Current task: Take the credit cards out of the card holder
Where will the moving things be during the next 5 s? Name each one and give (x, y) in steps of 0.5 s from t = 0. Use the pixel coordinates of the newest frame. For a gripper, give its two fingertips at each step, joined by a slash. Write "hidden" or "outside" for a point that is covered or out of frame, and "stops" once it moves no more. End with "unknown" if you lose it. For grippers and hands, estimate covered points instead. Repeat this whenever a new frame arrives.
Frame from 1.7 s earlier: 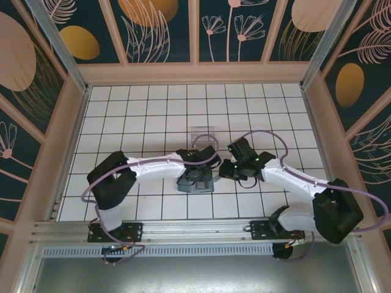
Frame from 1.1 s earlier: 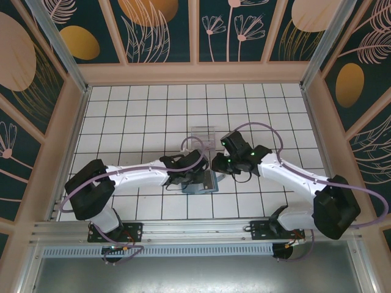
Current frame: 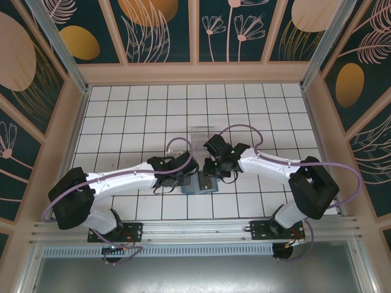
robot's left gripper: (178, 177)/(184, 177) (195, 169)/(199, 169) (196, 176)/(201, 175) (194, 179)/(199, 178) (194, 180)/(198, 180) (193, 180)/(198, 179) (190, 179)/(194, 179) (192, 177)/(197, 177) (196, 176)/(201, 175) (194, 177)/(199, 177) (192, 176)/(196, 175)
robot's right gripper: (207, 174)/(210, 174) (211, 175)/(215, 176) (211, 176)/(216, 177) stops

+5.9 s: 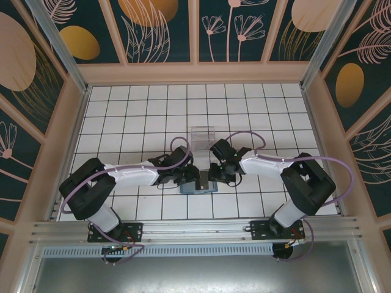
black credit card: (202, 180) (202, 180) (202, 180) (203, 180) (203, 180) (200, 178) (195, 174) (192, 168) (197, 149) (203, 140) (205, 133)
robot's left gripper: (194, 177)/(197, 176) (194, 178)/(199, 177) (195, 180)/(199, 179) (197, 180)/(199, 179) (197, 179)/(197, 179) (193, 179)/(193, 179) (188, 177)/(188, 177) (190, 166)/(190, 166) (197, 147)/(197, 147) (207, 135)/(207, 135) (206, 130)/(206, 130)
robot's right gripper: (212, 179)/(217, 180) (212, 179)/(216, 180) (212, 179)/(216, 180) (212, 179)/(216, 180) (212, 179)/(216, 180) (213, 179)/(216, 180) (213, 179)/(216, 180) (212, 176)/(216, 176) (221, 159)/(225, 160) (234, 153)/(237, 154) (236, 154)/(240, 155)

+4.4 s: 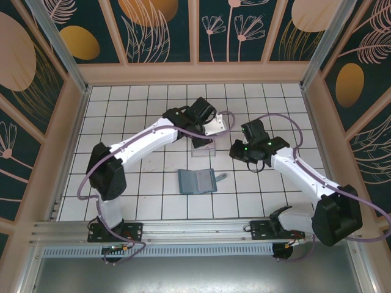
robot's left gripper: (206, 136)/(206, 136) (205, 130)/(205, 130) (203, 135)/(203, 135) (203, 134)/(203, 134) (203, 137)/(203, 137) (204, 131)/(204, 135) (205, 128)/(205, 133) (200, 123)/(203, 129) (186, 119)/(193, 123) (180, 127)/(188, 128) (198, 156)/(204, 156)
robot's right gripper: (232, 153)/(236, 154) (235, 154)/(239, 155) (236, 154)/(239, 155) (236, 154)/(239, 155) (236, 155)/(239, 156) (235, 156)/(239, 157) (234, 156)/(238, 157) (226, 160)/(230, 161) (215, 165)/(219, 165) (209, 172)/(213, 172) (214, 169)/(217, 169)

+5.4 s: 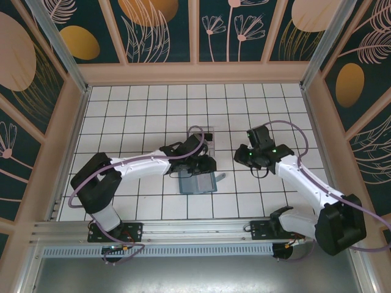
robot's left gripper: (209, 169)/(215, 168) (211, 178)/(217, 176) (209, 180)/(215, 178) (203, 178)/(211, 176) (195, 177)/(204, 177) (193, 177)/(203, 178) (189, 178)/(199, 180) (187, 179)/(197, 181) (186, 180)/(195, 182) (185, 181)/(194, 182) (183, 171)/(192, 172)
robot's right gripper: (237, 157)/(240, 158) (237, 161)/(240, 162) (237, 161)/(240, 162) (237, 161)/(240, 162) (237, 161)/(240, 162) (238, 162)/(241, 163) (239, 162)/(242, 163) (225, 168)/(228, 169) (212, 176)/(213, 177) (206, 178)/(207, 179) (203, 178)/(204, 178)

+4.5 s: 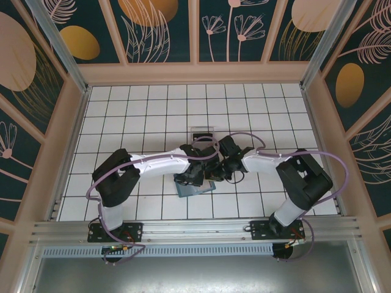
pale pink credit card: (202, 180) (202, 180) (202, 180) (201, 181) (196, 181) (195, 181) (195, 181) (195, 181) (195, 181) (193, 181) (191, 181)
robot's left gripper: (185, 181)/(194, 182) (183, 172)/(192, 172) (171, 166)/(181, 165) (159, 174)/(168, 173) (155, 172)/(164, 170) (162, 168)/(171, 166) (180, 169)/(188, 167) (188, 173)/(194, 172) (189, 177)/(193, 176) (188, 178)/(192, 177) (185, 177)/(189, 177)
robot's right gripper: (206, 178)/(207, 179) (203, 178)/(204, 178) (195, 177)/(196, 177) (182, 185)/(183, 185) (176, 183)/(177, 183) (177, 172)/(179, 173) (195, 172)/(198, 172) (202, 176)/(207, 177) stops

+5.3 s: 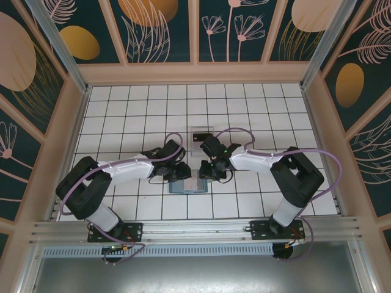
pale pink credit card: (191, 181) (191, 181) (191, 181) (192, 181) (192, 181) (190, 180) (182, 179) (183, 168) (187, 154) (192, 144) (199, 141)
robot's left gripper: (184, 177)/(189, 175) (183, 178)/(189, 176) (183, 178)/(189, 176) (185, 179)/(189, 177) (186, 178)/(187, 177) (185, 176)/(185, 176) (178, 177)/(178, 177) (175, 170)/(175, 170) (180, 156)/(180, 156) (192, 138)/(192, 138) (198, 136)/(198, 136)
robot's right gripper: (203, 177)/(207, 177) (200, 176)/(209, 177) (199, 176)/(208, 177) (199, 176)/(208, 177) (199, 176)/(207, 177) (199, 176)/(206, 177) (199, 176)/(206, 177) (200, 174)/(207, 174) (204, 163)/(211, 164) (215, 156)/(222, 158) (224, 155)/(230, 157)

